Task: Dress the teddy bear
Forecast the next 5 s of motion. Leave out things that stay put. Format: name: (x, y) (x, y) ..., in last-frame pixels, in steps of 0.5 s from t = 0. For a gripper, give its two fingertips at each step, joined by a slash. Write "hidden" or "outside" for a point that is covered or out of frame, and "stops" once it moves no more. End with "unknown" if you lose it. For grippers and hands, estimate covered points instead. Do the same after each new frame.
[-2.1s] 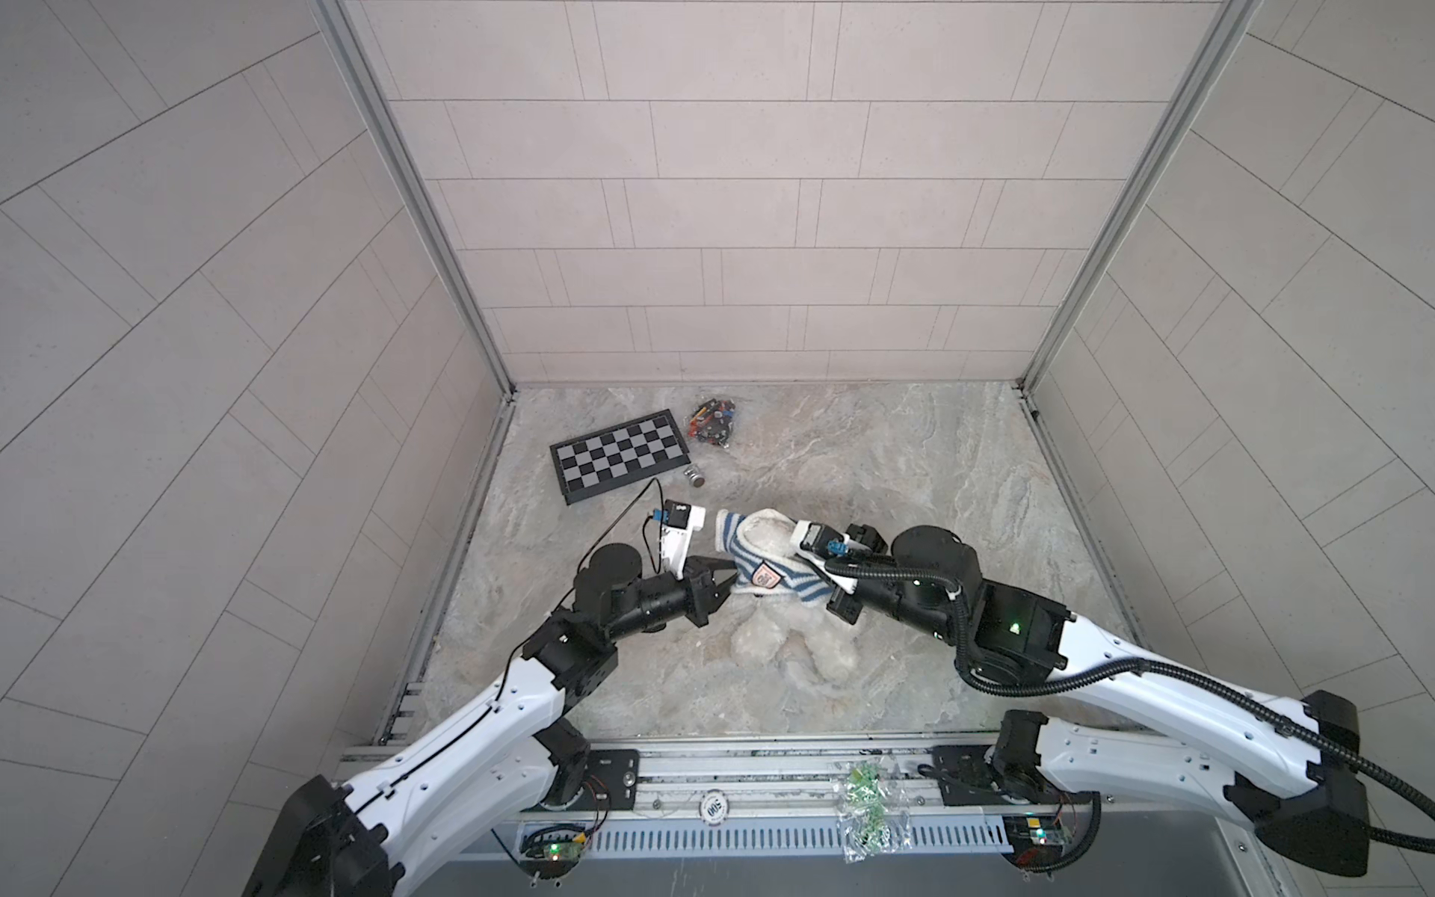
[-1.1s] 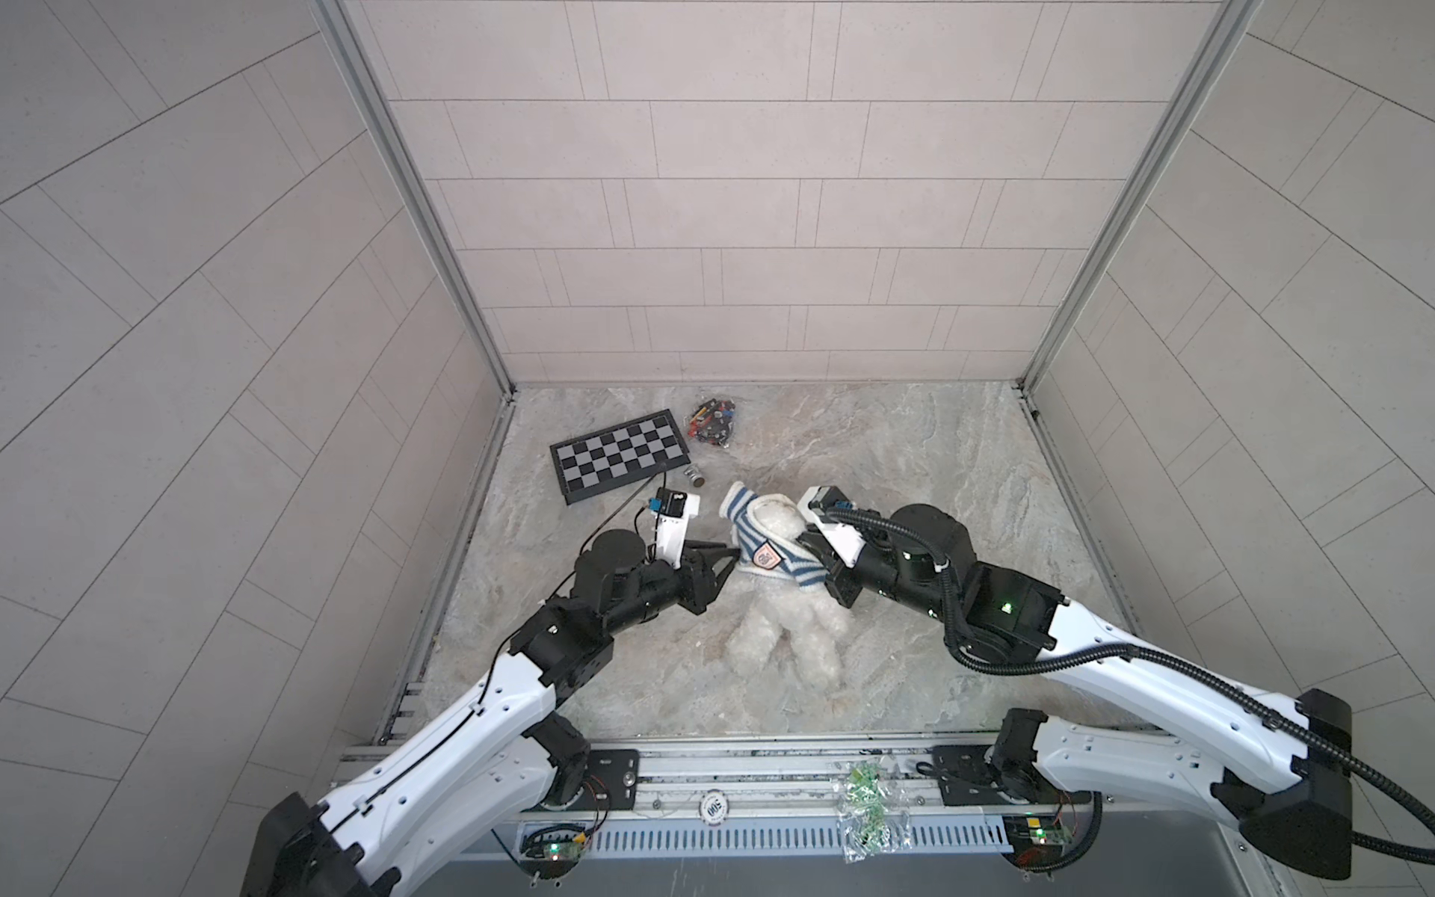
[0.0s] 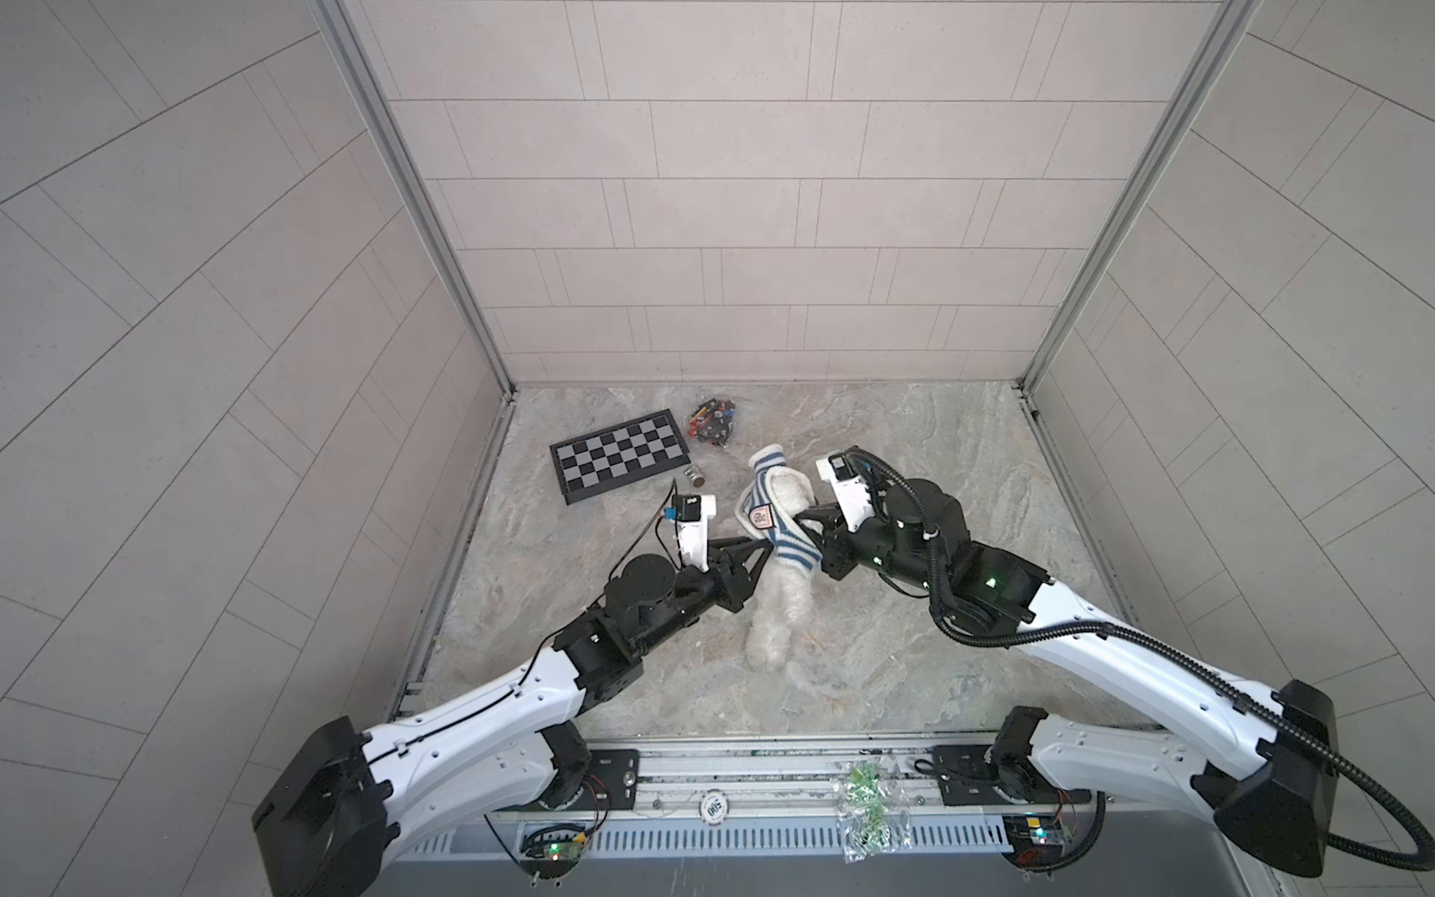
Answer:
left gripper: (769, 540)/(774, 547) (776, 535)/(778, 542) (775, 531)/(777, 540) (772, 544)/(774, 551) (778, 551)/(781, 559) (781, 558)/(784, 567) stops

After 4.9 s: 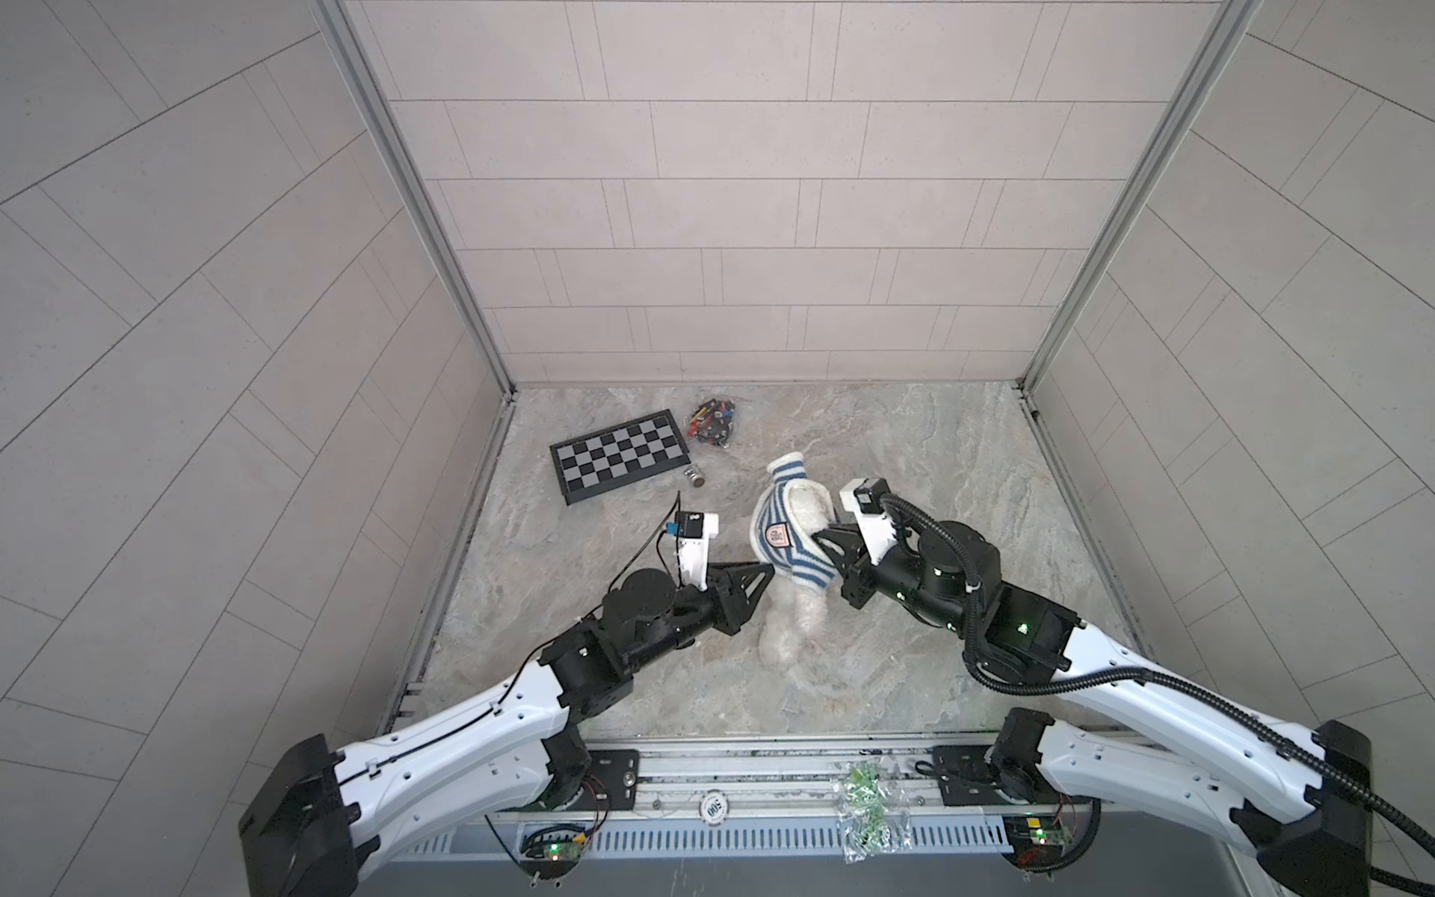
white teddy bear: (796, 563) (796, 563) (795, 568) (794, 574) (792, 592) (789, 594) (785, 590) stops
blue and white striped sweater: (789, 525) (789, 525) (784, 532) (780, 543) (783, 567) (780, 572) (776, 575) stops
left gripper: (774, 565)/(776, 572) (780, 563)/(783, 570) (768, 565)/(769, 573) (747, 561)/(760, 572) (720, 520)/(751, 538) (756, 520)/(762, 529) (739, 518)/(743, 525) (715, 520)/(717, 527) (715, 531)/(717, 538) (723, 545)/(723, 560) (730, 558)/(729, 582)
right gripper: (814, 529)/(812, 536) (814, 529)/(812, 536) (811, 535)/(809, 542) (809, 545)/(807, 552) (814, 572)/(812, 581) stops

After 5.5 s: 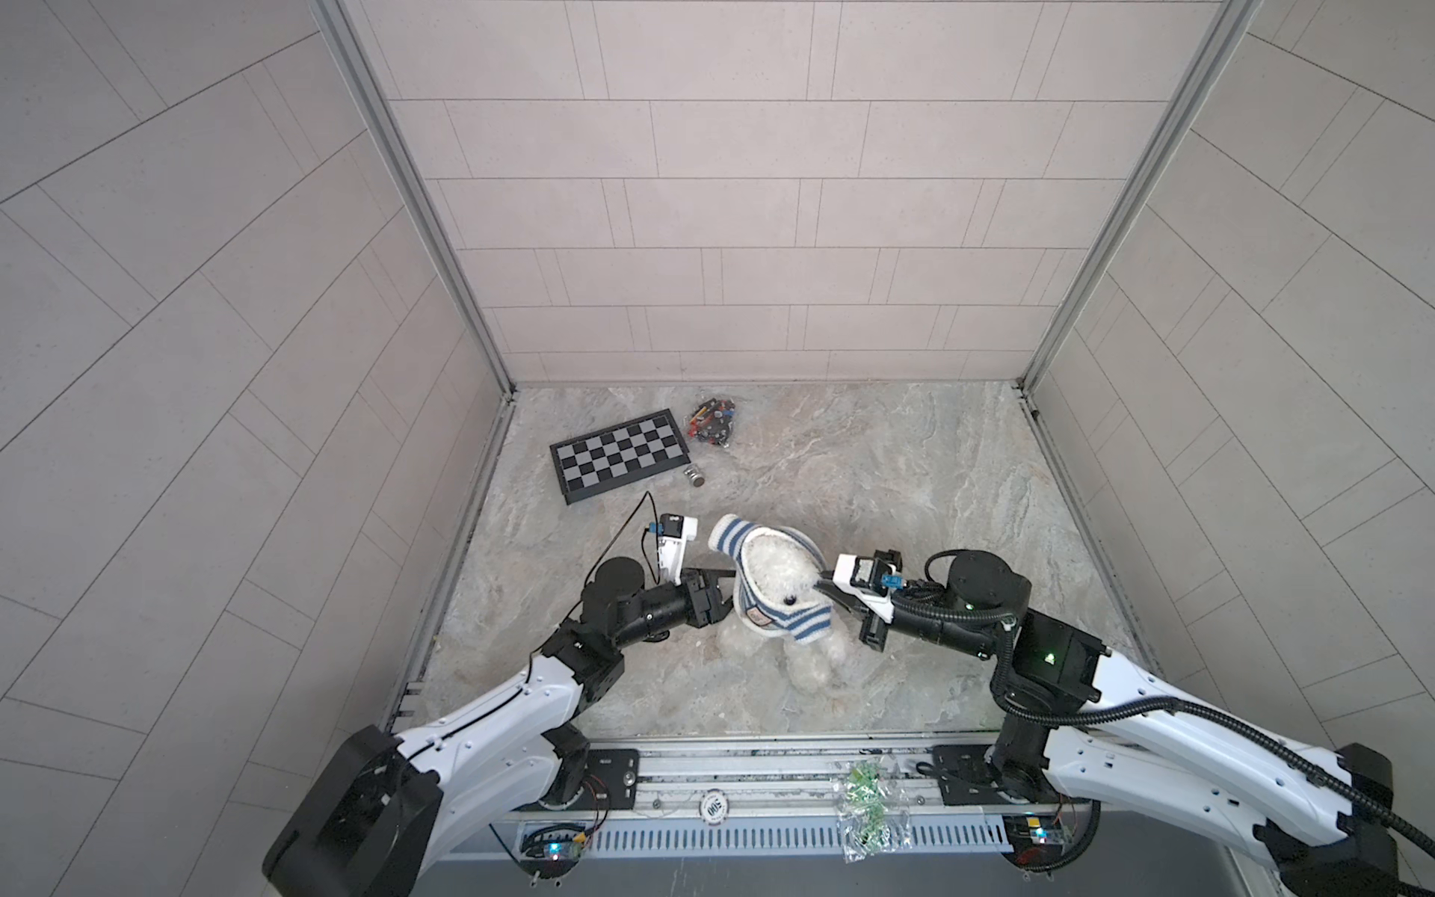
left gripper: (738, 572)/(735, 603) (736, 556)/(735, 570) (733, 551)/(733, 557) (731, 551)/(731, 558) (731, 550)/(731, 557) (734, 549)/(734, 556) (733, 543)/(733, 551) (734, 541)/(734, 550) (728, 547)/(728, 555) (716, 553)/(716, 561) (708, 568)/(708, 574)
right gripper: (818, 579)/(814, 588) (825, 574)/(811, 589) (827, 564)/(801, 584) (818, 556)/(789, 575) (802, 551)/(778, 565) (801, 547)/(788, 558) (809, 557)/(802, 567) (814, 566)/(808, 575) (819, 568)/(813, 576) (823, 569)/(818, 576) (830, 572)/(826, 579)

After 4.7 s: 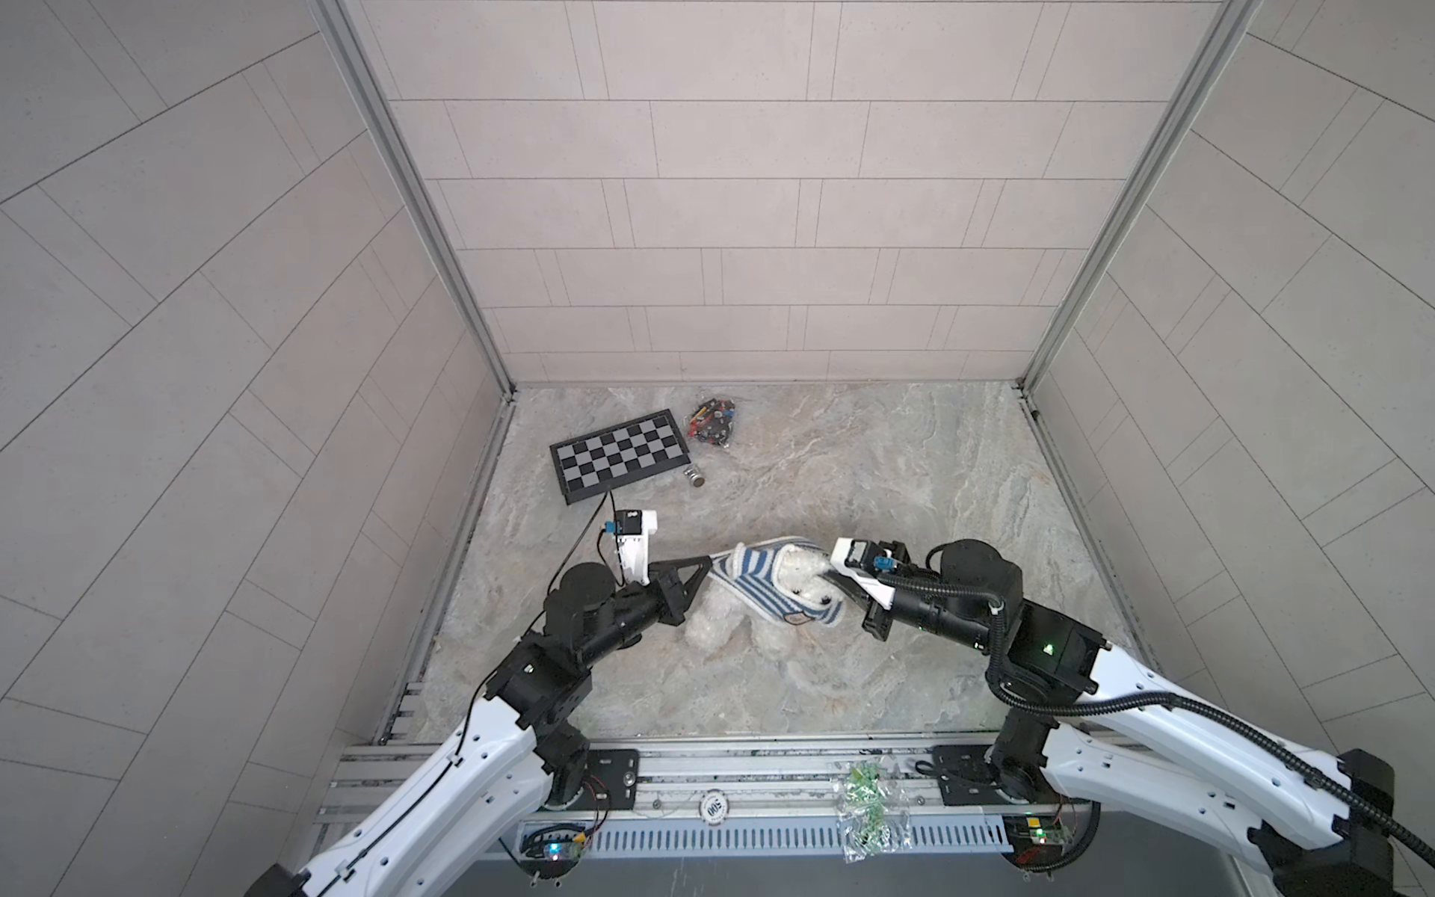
white teddy bear: (767, 597) (771, 598) (775, 594) (777, 584) (782, 586) (792, 586) (808, 556) (819, 534) stops
blue and white striped sweater: (776, 583) (776, 587) (776, 589) (780, 582) (789, 576) (787, 582) (800, 556) (811, 532) stops
left gripper: (711, 556)/(711, 563) (708, 569)/(708, 576) (706, 574)/(706, 582) (714, 579)/(714, 586) (727, 589)/(727, 596) (719, 594)/(719, 601) (715, 583)/(719, 590) (747, 573)/(753, 580) (792, 566)/(797, 573) (813, 551)/(820, 558) (818, 552)/(826, 561)
right gripper: (825, 570)/(821, 576) (835, 572)/(829, 579) (840, 566)/(832, 573) (836, 545)/(827, 552) (838, 525)/(829, 531) (850, 518)/(843, 524) (858, 509)/(851, 516) (860, 500)/(853, 506) stops

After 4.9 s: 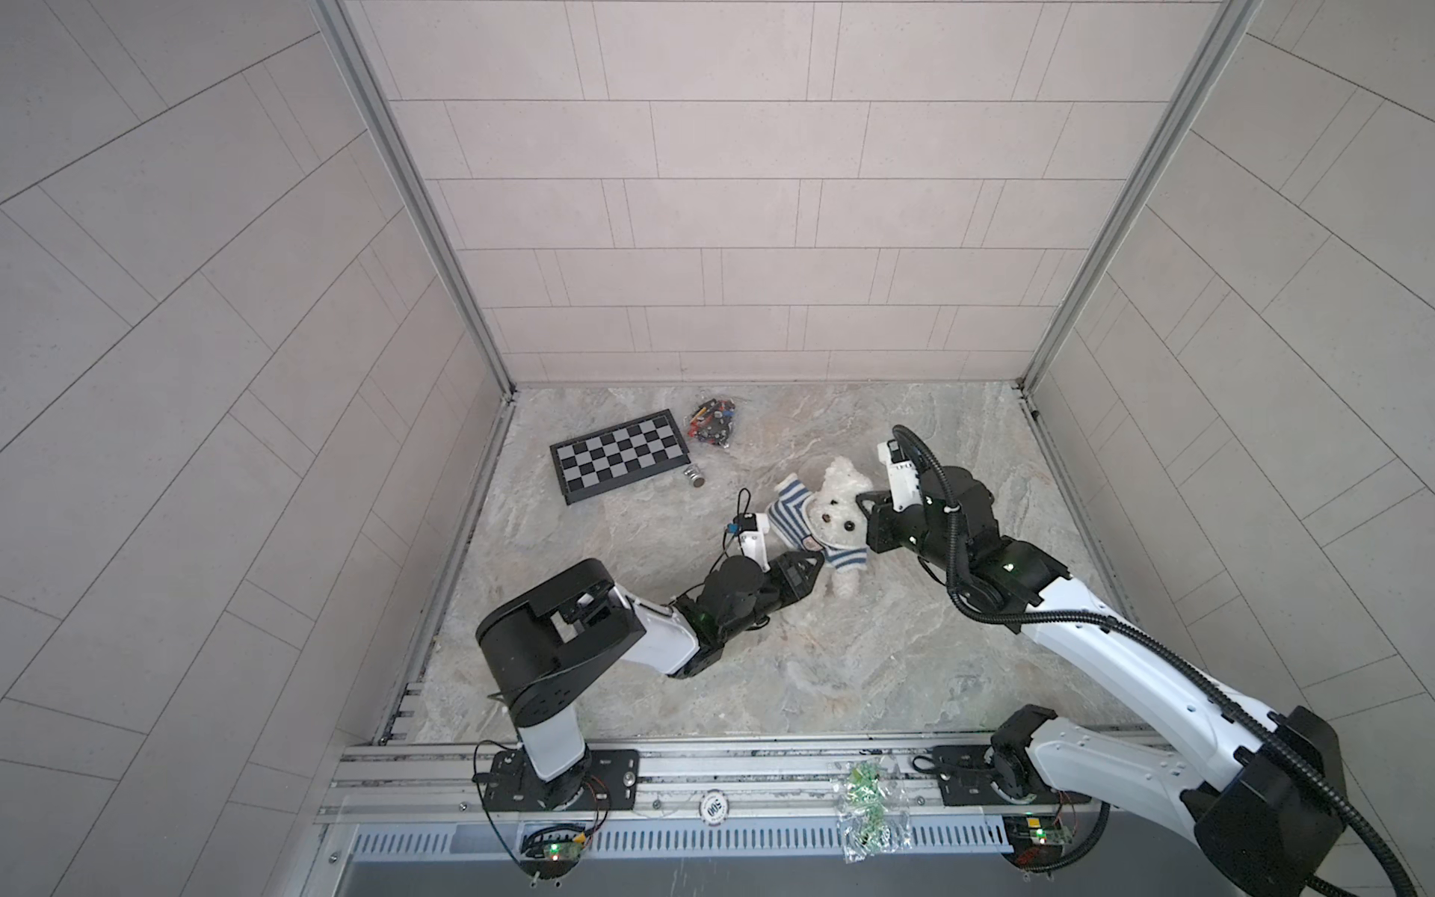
white teddy bear: (825, 531) (829, 536) (829, 547) (816, 564) (799, 577) (793, 593) stops
blue and white striped sweater: (816, 527) (820, 535) (819, 552) (805, 570) (786, 575) (781, 582) (783, 586) (786, 586) (791, 581) (795, 583) (794, 592)
left gripper: (816, 549)/(825, 558) (823, 565)/(831, 572) (821, 588)/(828, 595) (801, 604)/(807, 613) (774, 597)/(778, 607) (764, 592)/(768, 602) (769, 588)/(771, 598) (782, 582)/(785, 593) (798, 580)/(802, 589) (796, 579)/(799, 588) (790, 590)/(793, 598)
right gripper: (863, 493)/(854, 500) (869, 495)/(861, 501) (876, 502)/(869, 509) (876, 522)/(869, 530) (862, 546)/(854, 553) (852, 585)/(839, 592) (837, 631)/(818, 639) (807, 638)/(789, 650) (810, 603)/(801, 613) (821, 603)/(820, 618) (814, 605)/(809, 616)

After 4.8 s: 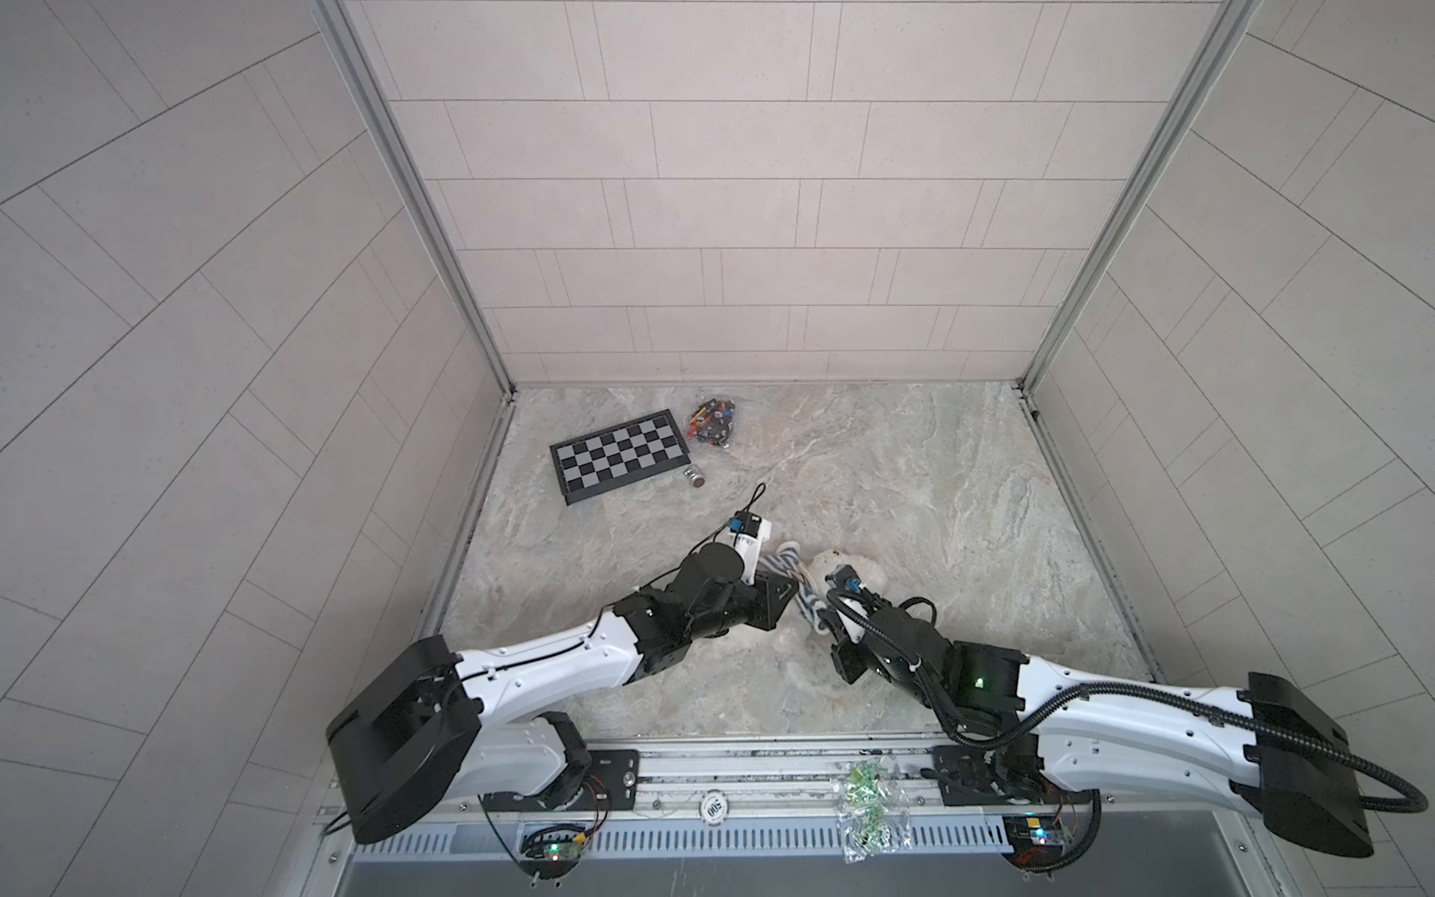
blue and white striped sweater: (796, 585) (792, 603) (785, 605) (793, 604) (796, 605) (787, 605) (792, 605) (785, 608) (764, 606) stops
left gripper: (796, 579)/(798, 588) (780, 608)/(785, 614) (778, 617)/(780, 626) (784, 610)/(788, 619) (787, 609)/(790, 618) (778, 597)/(780, 605) (785, 592)/(787, 601) (774, 583)/(774, 592) (740, 583)/(739, 592) (716, 583)/(716, 590) (725, 594)/(725, 600)
right gripper: (823, 603)/(821, 617) (800, 608)/(792, 614) (796, 608)/(787, 617) (804, 613)/(795, 620) (809, 614)/(800, 621) (841, 608)/(818, 621) (836, 648)/(816, 662) (845, 626)/(839, 644) (854, 627)/(851, 646) stops

